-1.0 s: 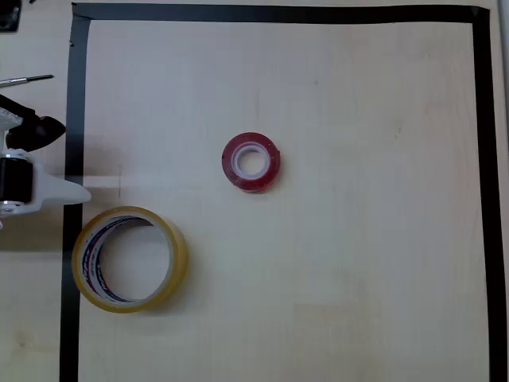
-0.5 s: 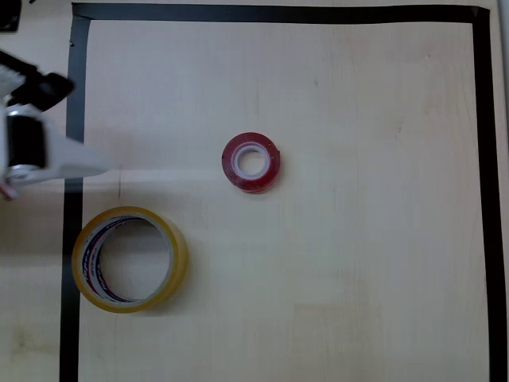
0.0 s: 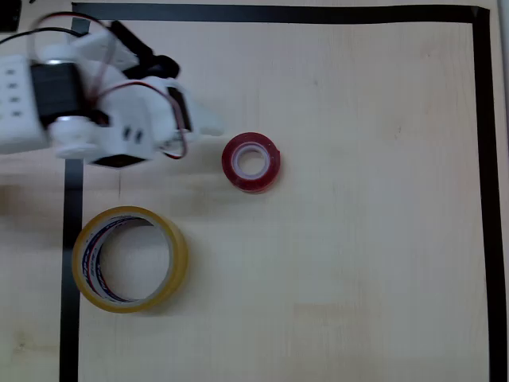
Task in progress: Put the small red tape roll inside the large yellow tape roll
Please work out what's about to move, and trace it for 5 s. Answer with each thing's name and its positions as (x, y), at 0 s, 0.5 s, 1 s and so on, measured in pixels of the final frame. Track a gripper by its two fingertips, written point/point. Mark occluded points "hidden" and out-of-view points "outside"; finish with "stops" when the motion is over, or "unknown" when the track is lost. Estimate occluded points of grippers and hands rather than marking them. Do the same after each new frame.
small red tape roll: (251, 162) (251, 162) (250, 162) (243, 163) (229, 171) (210, 182) (166, 231) (137, 256) (130, 255) (136, 257) (138, 258)
gripper: (193, 141)/(216, 134) (210, 170)/(235, 165) (215, 173)/(241, 169) (219, 175)/(244, 171) (210, 174)/(218, 173) (186, 190)/(195, 188) (130, 247)/(139, 247) (110, 257)/(119, 258) (104, 253)/(112, 253) (103, 253)/(123, 255) (99, 199)/(99, 199)

